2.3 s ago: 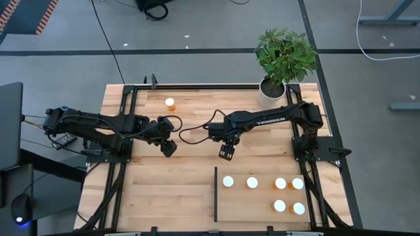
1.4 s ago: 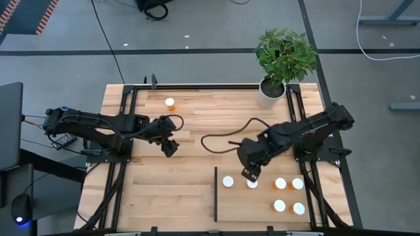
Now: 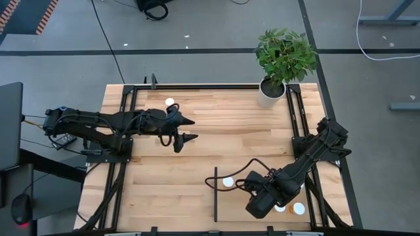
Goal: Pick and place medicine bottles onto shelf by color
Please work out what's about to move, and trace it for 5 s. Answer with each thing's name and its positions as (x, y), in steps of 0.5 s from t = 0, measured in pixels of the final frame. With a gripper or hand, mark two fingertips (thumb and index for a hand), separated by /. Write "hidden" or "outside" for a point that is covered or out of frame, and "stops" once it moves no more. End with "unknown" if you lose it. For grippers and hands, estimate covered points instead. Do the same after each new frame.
robot's left gripper: (195, 123)/(198, 136) (195, 123)/(198, 136) (195, 123)/(198, 136) (195, 123)/(198, 136) (195, 123)/(198, 136) (199, 122)/(202, 133) (188, 94)/(193, 106) (181, 90)/(187, 101) (179, 93)/(185, 104) stops
robot's right gripper: (255, 200)/(261, 191) (259, 203)/(265, 193) (251, 202)/(258, 194) (253, 206)/(259, 197) (251, 207)/(259, 197) (251, 207)/(259, 197) (250, 206)/(258, 196) (251, 200)/(258, 190) (250, 205)/(258, 197) (248, 208)/(256, 200) (245, 213)/(253, 204)

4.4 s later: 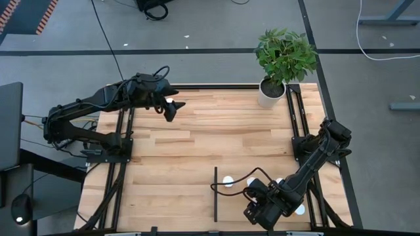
robot's left gripper: (179, 93)/(185, 104) (178, 93)/(185, 104) (172, 94)/(180, 103) (173, 96)/(180, 103) (174, 97)/(180, 104) (174, 98)/(180, 105) (175, 104)/(180, 111) stops
robot's right gripper: (249, 207)/(257, 198) (246, 212)/(254, 203) (248, 210)/(256, 201) (248, 207)/(257, 200) (247, 209)/(256, 202) (249, 216)/(253, 203) (254, 217)/(254, 202) (249, 217)/(247, 199) (251, 215)/(249, 197) stops

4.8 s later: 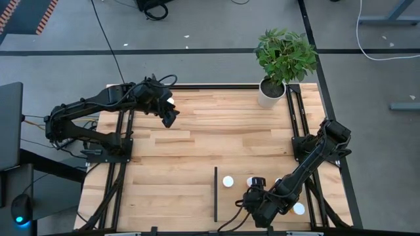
human hand: outside outside outside outside outside outside outside (377, 35)/(371, 31) outside (381, 70)/(375, 69) outside
robot's right gripper: (250, 212)/(250, 196) (252, 212)/(251, 199) (253, 212)/(253, 201) (257, 213)/(256, 202) (257, 212)/(257, 201) (260, 213)/(260, 202) (257, 213)/(258, 200) (252, 213)/(254, 200) (252, 213)/(254, 200) (252, 210)/(254, 198) (248, 193)/(251, 181)

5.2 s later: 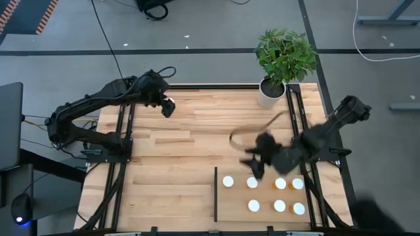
robot's left gripper: (167, 97)/(175, 104) (165, 99)/(173, 106) (164, 99)/(175, 108) (161, 95)/(173, 103) (163, 96)/(175, 103) (164, 102)/(175, 109) (166, 101)/(176, 108) (171, 106)/(177, 110) (183, 119)/(189, 125) (201, 135)/(207, 141) (221, 142)/(225, 150)
robot's right gripper: (240, 164)/(245, 155) (229, 119)/(236, 109) (219, 123)/(229, 111) (220, 116)/(231, 105) (221, 116)/(232, 107) (221, 116)/(233, 107) (223, 116)/(235, 106) (223, 114)/(235, 105) (223, 114)/(235, 104) (240, 121)/(250, 111) (256, 117)/(266, 109)

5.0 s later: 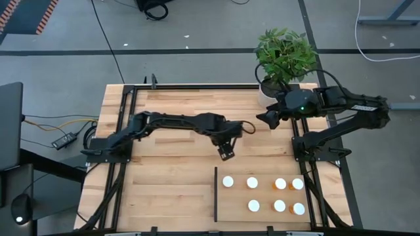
robot's left gripper: (221, 142)/(225, 150) (224, 143)/(226, 151) (226, 143)/(229, 155) (221, 134)/(225, 149) (200, 126)/(202, 142) (175, 120)/(183, 133) (174, 115)/(183, 127) stops
robot's right gripper: (256, 117)/(266, 109) (252, 124)/(262, 114) (252, 128)/(262, 118) (264, 138)/(273, 126) (253, 149)/(260, 133) (234, 153)/(239, 137) (230, 157)/(234, 142) (228, 154)/(232, 140) (229, 153)/(234, 143) (230, 155)/(235, 146) (233, 155)/(237, 148)

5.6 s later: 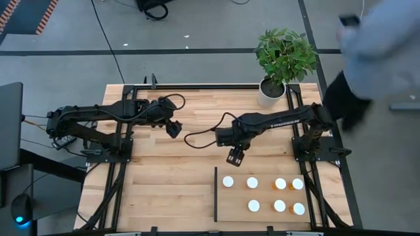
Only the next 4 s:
orange medicine bottle with white cap: hidden hidden (235, 192) (232, 200) (230, 204) (228, 204) (226, 208) (224, 213) (224, 214)
robot's left gripper: (172, 114)/(182, 125) (171, 114)/(182, 124) (172, 121)/(182, 133) (171, 131)/(180, 143) stops
robot's right gripper: (237, 155)/(241, 146) (235, 175)/(241, 166) (235, 202)/(240, 193) (236, 205)/(239, 194) (237, 207)/(237, 196) (234, 208)/(233, 196) (232, 213)/(232, 200) (231, 211)/(232, 198) (241, 224)/(236, 211)

